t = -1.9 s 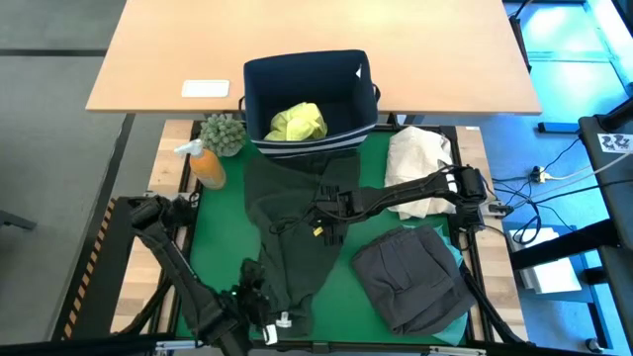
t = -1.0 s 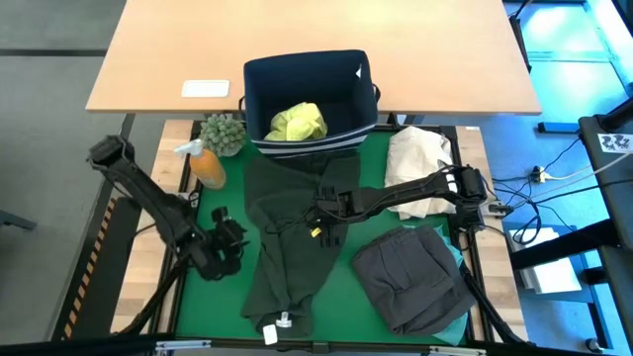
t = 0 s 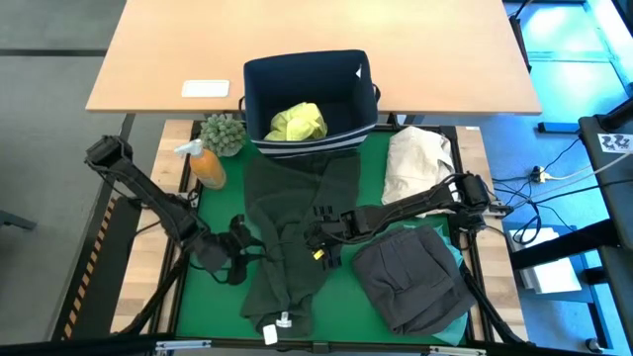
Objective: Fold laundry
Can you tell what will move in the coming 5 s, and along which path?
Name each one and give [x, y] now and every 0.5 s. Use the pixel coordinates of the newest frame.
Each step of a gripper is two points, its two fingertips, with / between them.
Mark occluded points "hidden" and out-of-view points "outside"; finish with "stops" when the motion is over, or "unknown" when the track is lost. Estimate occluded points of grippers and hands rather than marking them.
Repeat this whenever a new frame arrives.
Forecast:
robot's left gripper: [265, 247]/[266, 257] [260, 241]/[262, 250] [261, 244]/[262, 253] [257, 253]/[258, 263] [264, 238]/[265, 247] [287, 222]/[288, 232] [276, 233]/[276, 243] [267, 238]/[268, 248] [257, 234]/[259, 244] [267, 235]/[268, 244] [272, 237]/[273, 246]
robot's right gripper: [312, 240]/[312, 240] [312, 243]/[312, 243] [314, 253]/[314, 253] stops

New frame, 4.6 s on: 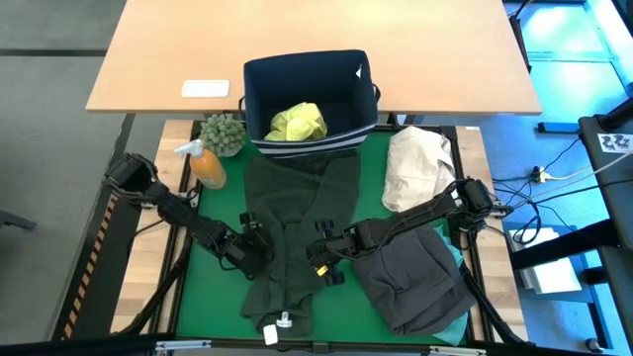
dark green garment: [296, 232] [296, 232] [296, 233] [296, 234] [296, 234] [295, 235] [292, 238] [288, 241] [285, 243] [282, 243] [280, 245]
robot's left gripper: [270, 236]/[271, 245] [274, 237]/[275, 247] [288, 234]/[289, 245] [290, 231]/[290, 241] [281, 260]/[281, 270] [273, 282]/[273, 292] [259, 304]/[259, 314] [237, 313]/[237, 323] [232, 310]/[231, 320] [223, 304]/[223, 314] [224, 308]/[224, 318]
robot's right gripper: [313, 256]/[313, 255] [313, 256]/[313, 255] [325, 254]/[325, 254] [325, 251]/[325, 250] [324, 250]/[324, 250] [308, 254]/[308, 253] [282, 261]/[282, 261] [285, 257]/[285, 257] [303, 231]/[303, 231] [322, 221]/[322, 221] [329, 245]/[329, 244]

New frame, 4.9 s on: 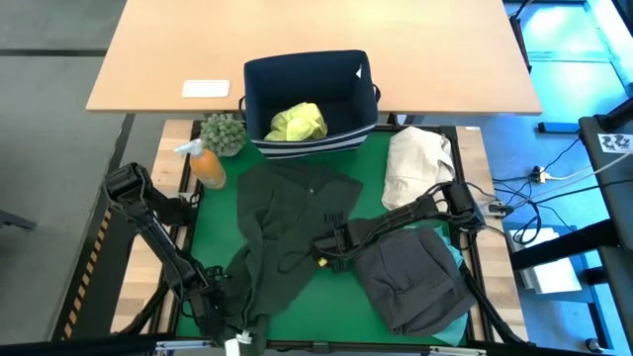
robot's left gripper: [223, 304]/[223, 314] [229, 298]/[229, 309] [248, 280]/[249, 291] [259, 266]/[262, 276] [261, 257]/[263, 267] [246, 242]/[250, 252] [240, 229]/[243, 235] [237, 217]/[238, 223] [238, 216]/[240, 224] [239, 214]/[241, 226] [247, 205]/[249, 216]
robot's right gripper: [329, 242]/[329, 242] [325, 238]/[325, 238] [305, 243]/[305, 243] [288, 253]/[288, 253] [280, 241]/[280, 240] [279, 238]/[279, 237] [279, 237]/[279, 236] [281, 237]/[281, 237] [284, 237]/[284, 237] stops

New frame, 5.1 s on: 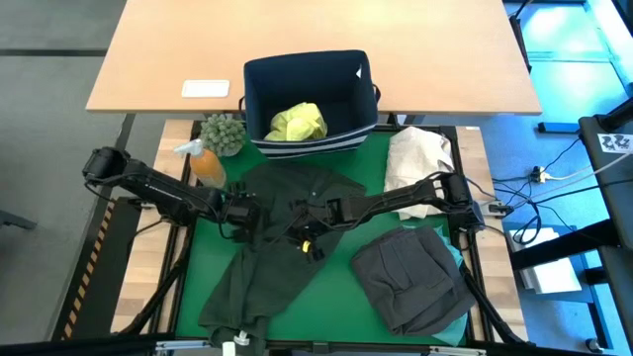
robot's left gripper: [253, 206]/[254, 215] [276, 212]/[276, 213] [282, 217]/[281, 223] [294, 210]/[292, 224] [286, 206]/[284, 221] [284, 206]/[283, 220] [270, 211]/[270, 227] [271, 215]/[271, 231] [268, 221]/[270, 237] [264, 231]/[268, 248] [251, 245]/[258, 260]
robot's right gripper: [289, 238]/[289, 238] [299, 230]/[299, 230] [309, 223]/[309, 222] [316, 217]/[316, 217] stops

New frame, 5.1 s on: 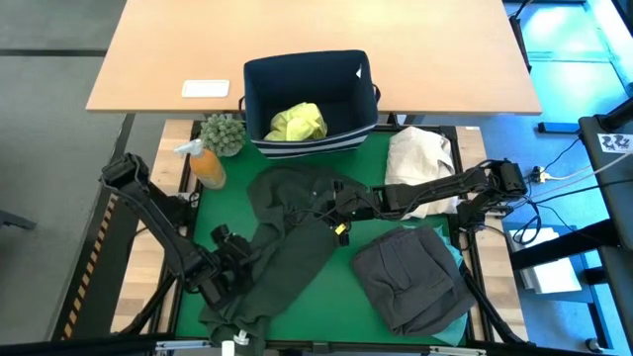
robot's left gripper: [249, 246]/[256, 261] [244, 251]/[251, 264] [231, 246]/[241, 258] [242, 256]/[250, 269] [255, 267]/[261, 280] [260, 265]/[266, 279] [261, 268]/[266, 283] [246, 257]/[252, 271] [245, 251]/[252, 264] stops
robot's right gripper: [314, 216]/[314, 215] [314, 216]/[314, 216] [313, 216]/[313, 216] [313, 216]/[313, 216] [313, 216]/[313, 216] [313, 216]/[313, 216] [313, 216]/[313, 216] [313, 216]/[313, 216] [297, 223]/[297, 222] [276, 223]/[276, 217] [266, 217]/[266, 210]

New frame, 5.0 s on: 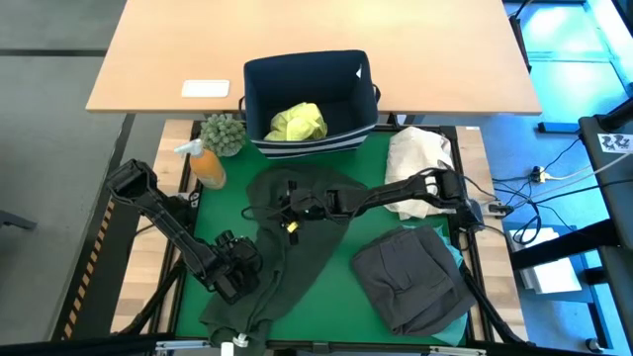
robot's left gripper: [249, 252]/[256, 265] [249, 252]/[257, 266] [251, 253]/[259, 267] [251, 254]/[258, 267] [248, 256]/[255, 270] [246, 255]/[253, 269] [243, 259]/[249, 273] [251, 276]/[257, 291] [248, 282]/[254, 296] stops
robot's right gripper: [265, 216]/[265, 209] [266, 216]/[266, 209] [270, 225]/[270, 218] [274, 223]/[274, 222] [289, 206]/[289, 205] [297, 214]/[297, 214] [298, 214]/[298, 214] [289, 207]/[289, 207] [290, 207]/[290, 207] [291, 212]/[292, 203] [269, 209]/[270, 197]

